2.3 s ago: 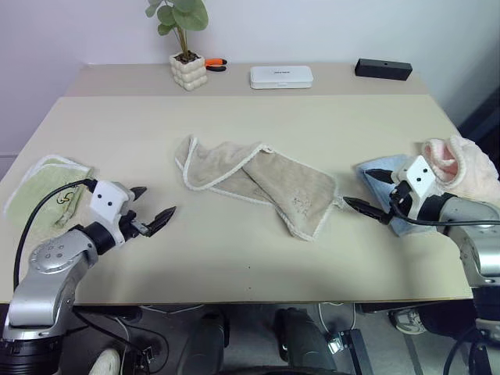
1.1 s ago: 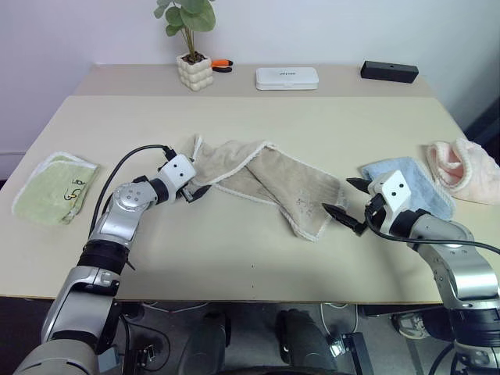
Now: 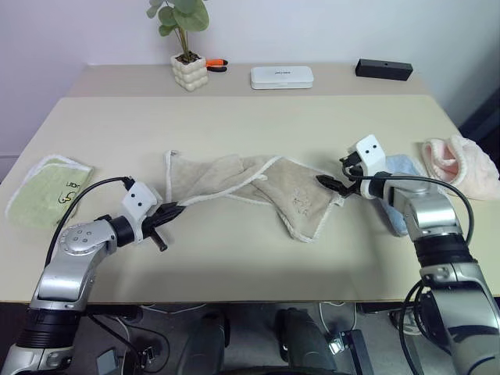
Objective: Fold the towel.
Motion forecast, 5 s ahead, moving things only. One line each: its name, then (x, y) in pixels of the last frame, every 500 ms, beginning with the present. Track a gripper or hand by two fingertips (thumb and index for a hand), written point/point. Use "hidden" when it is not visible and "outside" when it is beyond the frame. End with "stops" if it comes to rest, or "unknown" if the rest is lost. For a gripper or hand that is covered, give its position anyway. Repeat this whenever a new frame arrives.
beige towel with white trim: (259, 190) (260, 189) (233, 105) (221, 133) (229, 196) (233, 198) stops
left gripper: (177, 202)/(185, 207) (177, 202)/(185, 206) (118, 82)/(127, 85) (98, 122)/(105, 126) (115, 203)/(122, 206) (128, 194)/(135, 197) (136, 185)/(143, 189) (120, 177)/(137, 180) (142, 180)/(169, 192) (231, 200)/(252, 230) (249, 208)/(270, 240)
right gripper: (339, 160)/(316, 177) (331, 168)/(320, 175) (353, 75)/(346, 81) (349, 119)/(343, 126) (337, 189)/(333, 197) (330, 180)/(326, 187) (324, 171)/(320, 178) (334, 165)/(325, 178) (343, 184)/(324, 201) (323, 214)/(310, 216) (328, 204)/(325, 203)

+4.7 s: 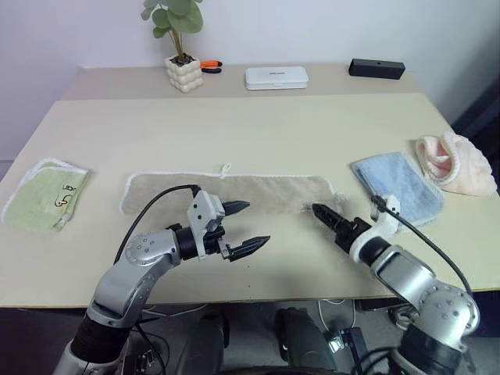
beige towel with white trim: (233, 195) (235, 194) (277, 197) (252, 198) (252, 198) (252, 198) (252, 198) (254, 198) (245, 195) (214, 187) (227, 192)
left gripper: (250, 204)/(270, 237) (248, 210)/(270, 241) (253, 204)/(275, 235) (250, 208)/(272, 238) (248, 206)/(270, 237) (236, 209)/(260, 236) (198, 220)/(217, 227) (188, 213)/(190, 210) (185, 197)/(186, 196) (186, 162)/(191, 163) (251, 195)/(256, 201)
right gripper: (316, 206)/(312, 205) (336, 203)/(333, 202) (366, 170)/(362, 170) (291, 207)/(286, 212) (307, 181)/(299, 194) (288, 192)/(284, 194) (280, 158)/(266, 184) (255, 187)/(244, 227) (253, 198)/(242, 238) (256, 195)/(245, 234) (268, 192)/(254, 228)

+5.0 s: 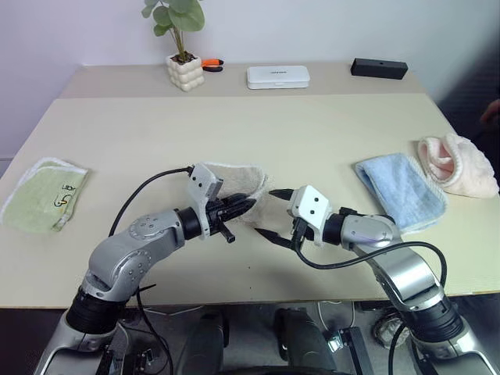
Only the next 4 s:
beige towel with white trim: (227, 192) (226, 194) (223, 196) (223, 196) (263, 168) (302, 139) (409, 148) (411, 171) (409, 172)
left gripper: (251, 195)/(256, 201) (194, 170)/(202, 173) (211, 192)/(215, 194) (200, 195)/(205, 197) (210, 197)/(214, 199) (220, 199)/(224, 201) (245, 195)/(249, 197) (248, 199)/(252, 202) (227, 184)/(231, 185)
right gripper: (268, 192)/(254, 228) (280, 180)/(272, 195) (248, 195)/(243, 199) (281, 183)/(257, 196) (302, 161)/(286, 167) (322, 139)/(316, 139) (422, 148)/(418, 147) (430, 182)/(426, 179) (465, 138)/(460, 137)
human hand: (495, 120)/(482, 123) (484, 125)/(477, 129) (481, 120)/(474, 125) (478, 122)/(472, 127) (479, 122)/(473, 126) stops

